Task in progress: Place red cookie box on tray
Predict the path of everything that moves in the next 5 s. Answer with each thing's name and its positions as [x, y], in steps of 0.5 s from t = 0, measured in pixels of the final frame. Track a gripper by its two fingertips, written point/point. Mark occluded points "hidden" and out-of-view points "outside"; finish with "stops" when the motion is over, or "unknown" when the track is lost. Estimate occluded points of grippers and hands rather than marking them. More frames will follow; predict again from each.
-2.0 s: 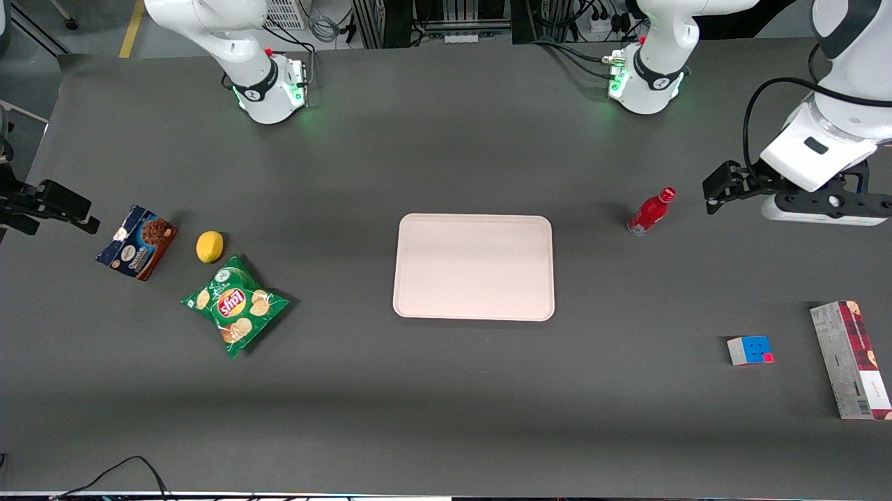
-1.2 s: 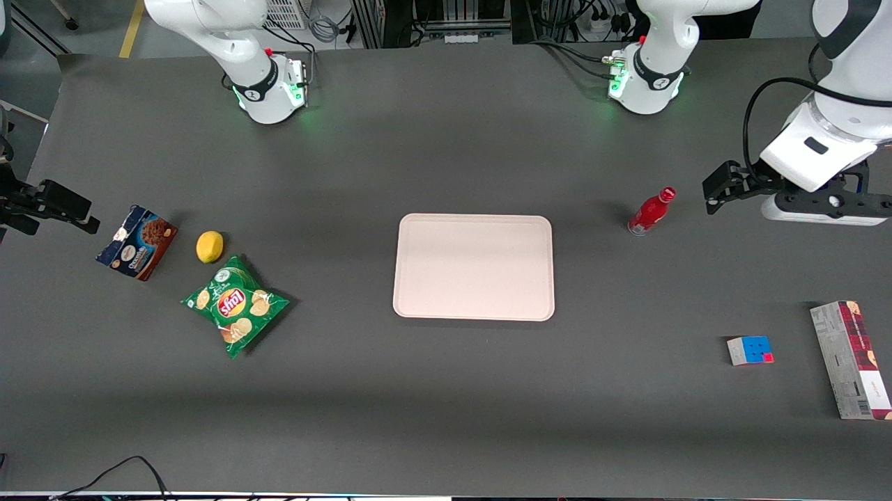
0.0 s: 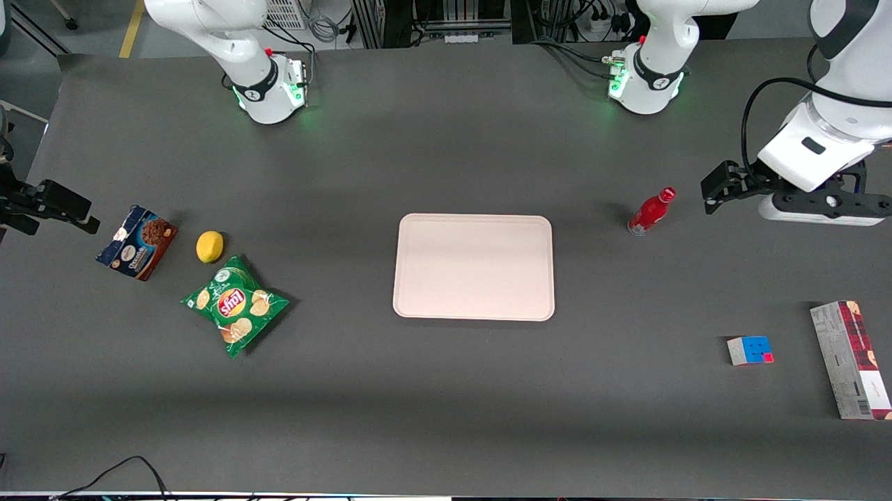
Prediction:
gripper: [708, 210]/[768, 213] [757, 220]/[818, 225] [850, 249]/outside [863, 271]/outside [860, 302]/outside [842, 311]/[889, 320] [832, 316]/[877, 324] [828, 322]/[873, 331] [822, 338]/[868, 349] [830, 340]/[864, 347] [837, 344]/[855, 348]

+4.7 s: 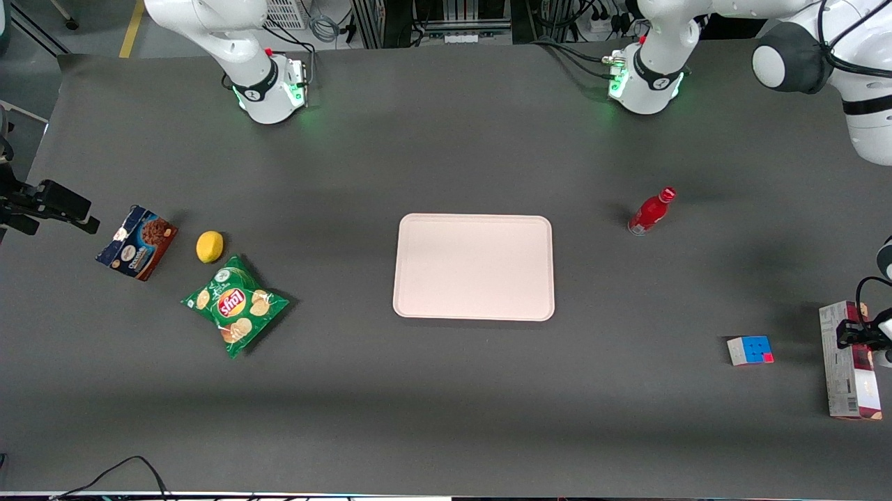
red cookie box: [850, 359] [845, 360] [870, 340] [872, 319] [826, 298] [717, 272] [591, 243] [533, 240] [520, 253] [519, 257] [527, 269]
gripper: [837, 344]/[857, 348] [835, 345]/[849, 348] [850, 336]/[864, 341] outside [847, 277]/[863, 279] [709, 257]/[724, 257] [558, 213]/[573, 212] [516, 231]/[530, 231] [510, 236]/[523, 237] [513, 239]/[525, 240] [517, 252]/[529, 253]

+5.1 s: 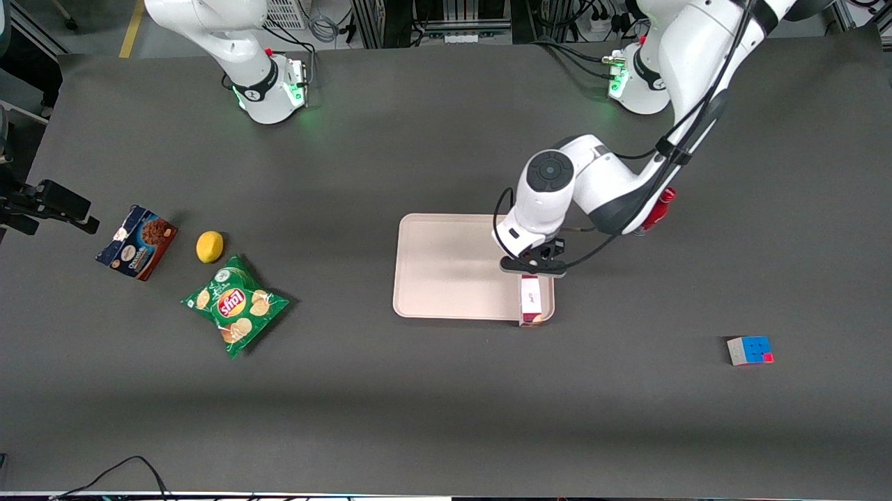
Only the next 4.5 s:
gripper: [521, 257]/[533, 258] [523, 259]/[535, 260] [524, 250]/[535, 251] [521, 248]/[538, 250] [510, 247]/[547, 251] [514, 256]/[554, 258] [568, 242]/[618, 247] [687, 208]/[745, 214] [699, 193]/[761, 193] [734, 252]/[793, 253]

